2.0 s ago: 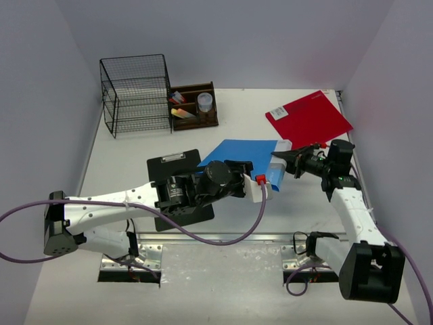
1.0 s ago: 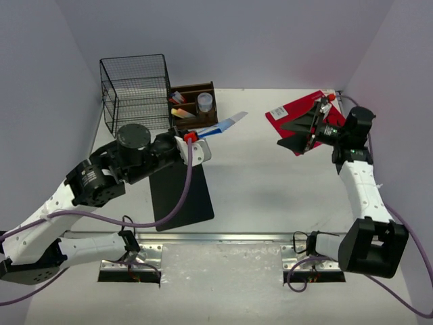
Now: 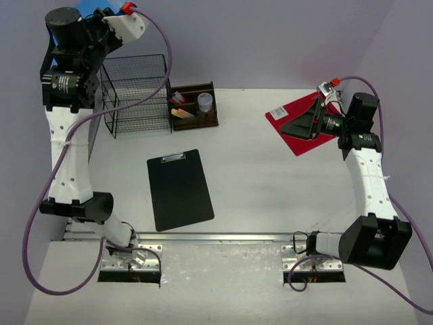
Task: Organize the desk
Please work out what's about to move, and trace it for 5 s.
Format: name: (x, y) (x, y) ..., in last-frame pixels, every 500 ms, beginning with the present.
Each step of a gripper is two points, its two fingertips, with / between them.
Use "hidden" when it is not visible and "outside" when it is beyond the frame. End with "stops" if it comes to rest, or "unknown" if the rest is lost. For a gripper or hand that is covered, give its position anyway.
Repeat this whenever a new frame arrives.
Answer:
blue folder: (83, 30) (111, 55) (118, 59) (121, 68) (122, 71) (122, 70) stops
robot's left gripper: (102, 19)/(104, 21) (108, 45)/(109, 47) (113, 50)/(114, 52) (113, 64)/(114, 65) (113, 70)/(114, 72) (111, 69)/(111, 70) (109, 69)/(109, 71) (110, 61)/(111, 63) (115, 65)/(115, 67) (118, 70)/(119, 72) (110, 46)/(123, 73)
robot's right gripper: (280, 128)/(281, 132) (279, 131)/(280, 135) (279, 133)/(279, 138) (279, 134)/(278, 139) (278, 134)/(278, 139) (278, 134)/(278, 140) (278, 136)/(277, 142) (278, 138)/(277, 144) (278, 140)/(276, 146) stops

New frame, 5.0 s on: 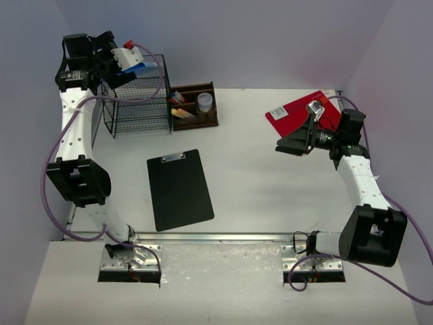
blue folder: (119, 68) (117, 57) (114, 52) (114, 55) (118, 62) (120, 62) (125, 66) (133, 74) stops
robot's left gripper: (110, 44)/(123, 71) (101, 12)/(121, 38) (106, 12)/(127, 35) (102, 14)/(126, 35) (82, 36)/(100, 55) (92, 53)/(93, 54) (104, 56)/(104, 58) (103, 27)/(115, 47) (98, 11)/(118, 28) (95, 44)/(95, 44) (124, 94)/(124, 94)

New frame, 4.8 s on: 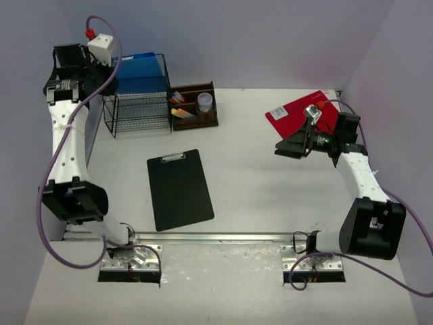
blue folder: (132, 75) (130, 76) (131, 68) stops
robot's left gripper: (117, 83)/(117, 83) (125, 78)/(125, 78) (130, 60)/(133, 60) (120, 40)/(134, 41) (116, 41)/(137, 41) (122, 54)/(144, 55) (89, 29)/(122, 35) (109, 93)/(136, 98) (112, 100)/(138, 103) (113, 98)/(139, 101) (115, 98)/(140, 100)
robot's right gripper: (276, 146)/(275, 152) (275, 145)/(275, 152) (274, 145)/(274, 153) (273, 146)/(273, 154) (271, 147)/(273, 154) (271, 148)/(273, 154) (281, 137)/(298, 135) (267, 126)/(279, 116) (261, 121)/(269, 110) (266, 119)/(271, 111) (270, 118)/(271, 115)

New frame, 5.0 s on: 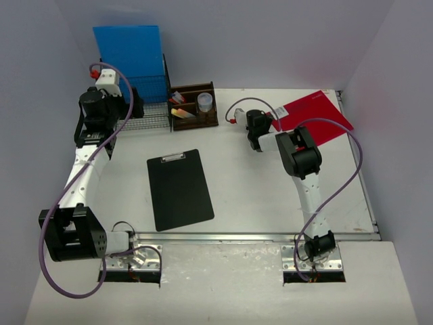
red folder: (309, 122) (311, 124) (299, 138) (279, 157) (267, 169) (267, 169) (267, 169) (265, 167) (263, 165) (258, 167) (253, 146)
robot's left gripper: (115, 98)/(140, 101) (113, 95)/(139, 97) (113, 91)/(139, 93) (126, 93)/(149, 98) (175, 121)/(191, 130) (216, 151)/(229, 156) (231, 154)/(242, 157) (236, 152)/(247, 154) (248, 153)/(256, 155) (251, 166)/(254, 166) (242, 149)/(245, 150)
robot's right gripper: (270, 118)/(271, 115) (271, 122)/(271, 122) (263, 151)/(263, 151) (236, 189)/(236, 188) (240, 173)/(249, 164) (282, 166)/(292, 168) (292, 174)/(302, 179) (292, 167)/(305, 174) (284, 161)/(295, 167) (279, 160)/(290, 167) (270, 145)/(282, 150)

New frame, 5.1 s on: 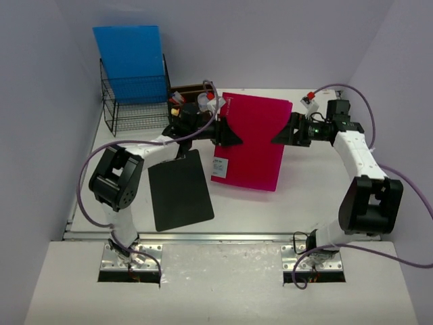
red folder: (252, 142) (237, 136) (212, 140) (202, 144) (200, 136) (203, 140) (206, 142) (210, 135) (216, 134) (226, 133) (233, 147)
robot's left gripper: (240, 140)/(242, 142) (224, 135)/(227, 137) (202, 141)/(207, 146) (192, 148)/(196, 154) (193, 141)/(195, 145) (200, 146)/(202, 150) (201, 148)/(203, 153) (188, 141)/(202, 160) (183, 147)/(200, 173) (186, 167)/(197, 197) (189, 136)/(207, 165)
robot's right gripper: (271, 141)/(283, 143) (274, 134)/(286, 130) (276, 136)/(285, 144) (263, 132)/(267, 149) (249, 138)/(256, 158) (234, 137)/(240, 149) (233, 141)/(233, 141) (238, 131)/(238, 131) (248, 130)/(248, 130) (251, 128)/(251, 128) (245, 136)/(245, 136)

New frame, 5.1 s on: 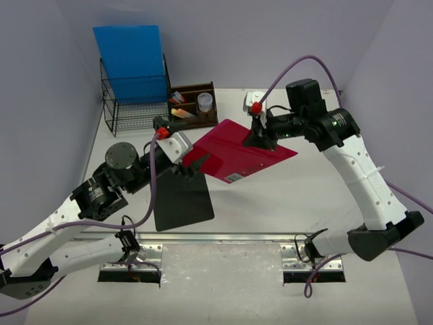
red folder: (233, 151) (234, 173) (229, 173) (213, 165) (211, 168) (213, 169) (217, 176) (217, 179) (214, 181) (213, 181) (205, 173)
robot's left gripper: (188, 125)/(208, 153) (212, 146)/(217, 171) (227, 168)/(227, 168) (198, 152)/(198, 152) (195, 158)/(195, 158) (196, 162)/(196, 162) (193, 155)/(198, 165) (181, 117)/(189, 146) (220, 152)/(218, 171) (221, 165)/(221, 167) (216, 169)/(216, 169)
robot's right gripper: (242, 144)/(242, 144) (239, 165)/(239, 165) (236, 170)/(236, 170) (250, 153)/(261, 129) (252, 158)/(261, 142) (244, 171)/(247, 156) (240, 171)/(240, 170) (242, 172)/(242, 171) (238, 174)/(238, 173) (237, 174)/(237, 173) (237, 182)/(237, 159)

